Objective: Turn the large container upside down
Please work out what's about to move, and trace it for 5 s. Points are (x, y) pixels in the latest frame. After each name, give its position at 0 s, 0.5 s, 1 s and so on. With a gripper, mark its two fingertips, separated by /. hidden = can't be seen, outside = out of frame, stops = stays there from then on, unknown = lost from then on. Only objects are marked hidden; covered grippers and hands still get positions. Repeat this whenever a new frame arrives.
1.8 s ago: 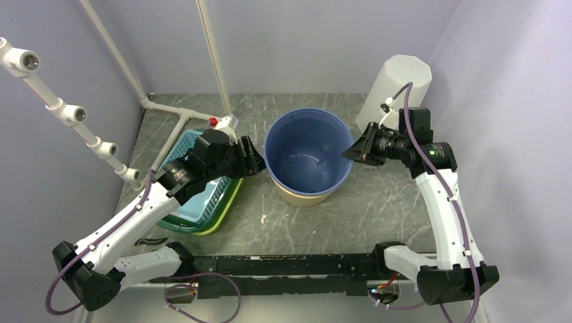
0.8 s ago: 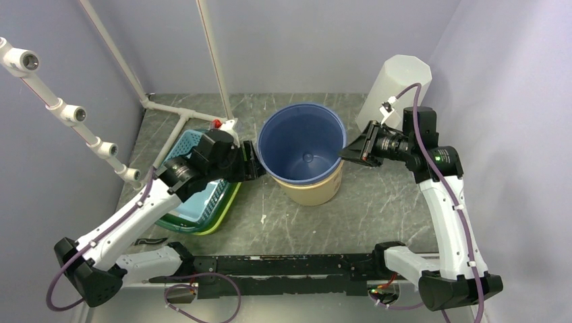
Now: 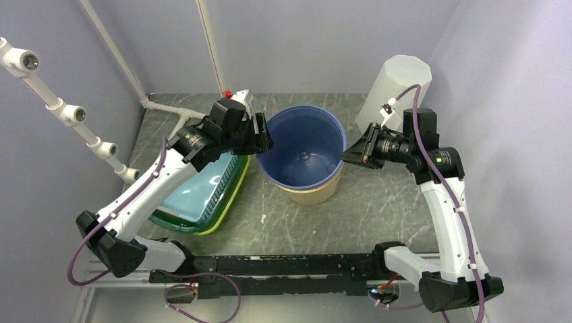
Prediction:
large blue bucket: (302, 152) (304, 152) (306, 153) (308, 157) (302, 161) (298, 160) (299, 153) (301, 145) (303, 135) (306, 126) (310, 120)
yellow printed bucket: (305, 162) (306, 163) (307, 164) (305, 168) (298, 172) (294, 172) (293, 165) (292, 158) (289, 151) (287, 146) (285, 145)
robot's left gripper: (254, 146)/(274, 144) (261, 147)/(270, 147) (267, 146)/(267, 146) (272, 147)/(273, 146) (267, 149)/(268, 149) (255, 151)/(272, 153) (237, 145)/(260, 147) (237, 145)/(261, 145) (230, 152)/(252, 147) (233, 160)/(255, 152) (233, 162)/(255, 153)
robot's right gripper: (340, 156)/(342, 158) (340, 157)/(342, 158) (342, 159)/(344, 160) (343, 155)/(351, 159) (341, 160)/(342, 160) (337, 159)/(338, 159) (344, 149)/(344, 150) (343, 146)/(344, 146) (345, 135)/(346, 136) (347, 134)/(348, 135) (354, 131)/(354, 131)

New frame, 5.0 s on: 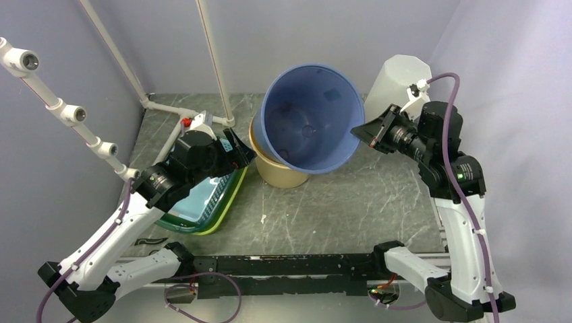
large blue bucket: (310, 120) (324, 121) (346, 130) (342, 140) (339, 149) (335, 157) (328, 162) (323, 166) (319, 168) (309, 182) (309, 182)
yellow printed bucket: (285, 145) (283, 142) (282, 141) (281, 138) (280, 134) stops
robot's left gripper: (233, 162)/(255, 153) (234, 162)/(256, 153) (234, 161)/(257, 153) (251, 164)/(273, 158) (262, 160)/(282, 155) (258, 156)/(277, 149) (259, 157)/(276, 153) (274, 161)/(289, 162) (277, 170)/(282, 170) (271, 178)/(271, 178) (269, 180)/(270, 180)
robot's right gripper: (354, 129)/(355, 130) (369, 129)/(370, 129) (403, 133)/(404, 133) (436, 166)/(438, 166) (393, 172)/(394, 173) (375, 164)/(376, 164) (373, 162)/(374, 163) (364, 164)/(365, 164) (361, 165)/(362, 165) (344, 163)/(355, 164) (339, 163)/(346, 163)

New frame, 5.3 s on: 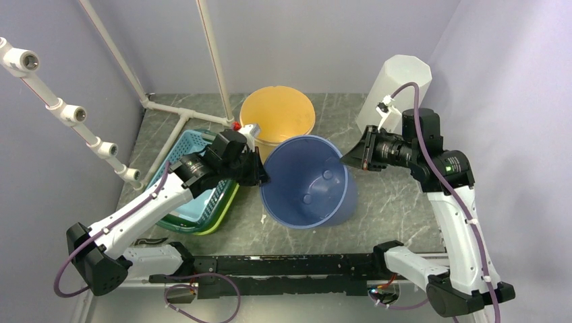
large blue bucket: (308, 182) (308, 182) (308, 182) (311, 182) (328, 180) (348, 178) (361, 179) (367, 181) (372, 183) (374, 181) (368, 175)
robot's left gripper: (269, 179)/(269, 179) (269, 179)/(270, 179) (269, 178)/(270, 178) (270, 177)/(272, 177) (261, 168)/(282, 168) (254, 170)/(277, 169) (262, 165)/(286, 164) (261, 149)/(283, 145) (263, 142)/(284, 137) (257, 146)/(278, 142) (246, 150)/(267, 146)
robot's right gripper: (341, 160)/(343, 160) (341, 160)/(342, 160) (340, 161)/(343, 161) (344, 162)/(344, 162) (362, 157)/(363, 157) (363, 157)/(364, 157) (353, 170)/(354, 170) (351, 178)/(352, 177) (350, 178)/(351, 178) (345, 179)/(346, 179) (333, 184)/(333, 184)

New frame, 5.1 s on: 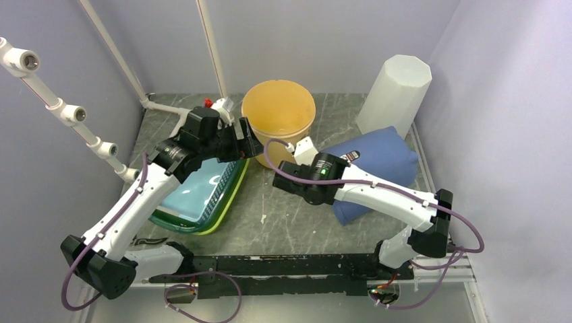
large blue bucket: (366, 173) (352, 170) (345, 175) (338, 180) (323, 179) (308, 178) (307, 178) (307, 178) (307, 178) (307, 178) (318, 176)
robot's left gripper: (243, 153)/(265, 149) (234, 157)/(257, 152) (233, 158)/(256, 152) (231, 158)/(254, 152) (228, 160)/(251, 154) (225, 160)/(248, 154) (214, 163)/(239, 155) (204, 164)/(229, 154) (204, 165)/(229, 154) (207, 166)/(232, 155) (209, 169)/(234, 158)
robot's right gripper: (330, 186)/(330, 186) (319, 196)/(319, 195) (305, 207)/(306, 206) (298, 219)/(298, 219) (294, 228)/(294, 228) (293, 229)/(294, 229) (277, 229)/(280, 224) (258, 210)/(282, 187) (275, 165)/(306, 154) (278, 168)/(309, 156) (282, 164)/(312, 155)

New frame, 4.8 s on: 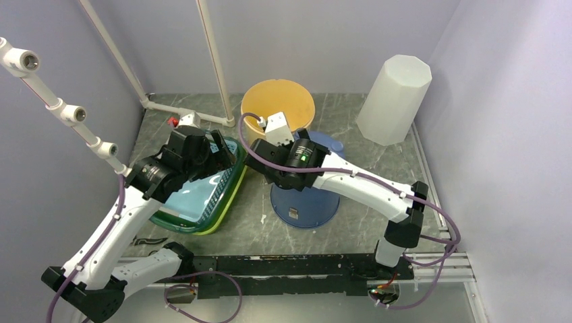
large blue bucket: (307, 178) (339, 172) (355, 171) (355, 171) (359, 168) (369, 160) (379, 152) (389, 151) (399, 149) (405, 147) (408, 146)
robot's right gripper: (279, 166)/(308, 155) (314, 156)/(345, 151) (311, 155)/(342, 152) (283, 205)/(311, 194) (305, 204)/(333, 198) (338, 182)/(366, 185) (361, 175)/(389, 184) (388, 170)/(413, 186) (390, 169)/(414, 187) (398, 166)/(420, 185) (390, 169)/(411, 190)

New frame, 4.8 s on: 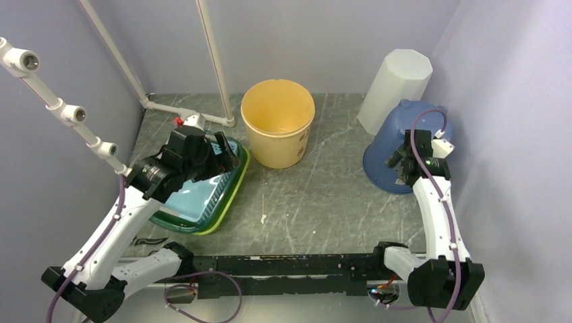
yellow printed bucket: (278, 123) (278, 123) (278, 123) (278, 123) (278, 123) (278, 123) (280, 128) (287, 143) (296, 156) (299, 161) (299, 161)
robot's left gripper: (214, 170)/(239, 161) (221, 165)/(245, 157) (226, 158)/(251, 151) (229, 151)/(254, 143) (230, 139)/(254, 131) (231, 128)/(252, 120) (242, 125)/(251, 123) (248, 142)/(248, 142) (258, 157)/(258, 157) (259, 163)/(259, 163) (257, 166)/(258, 166)
robot's right gripper: (396, 167)/(418, 187) (389, 169)/(410, 188) (396, 166)/(418, 185) (393, 160)/(415, 178) (385, 161)/(406, 179) (359, 166)/(378, 182) (342, 166)/(360, 177) (329, 164)/(345, 172) (323, 156)/(339, 162) (315, 153)/(330, 157) (314, 154)/(327, 157)

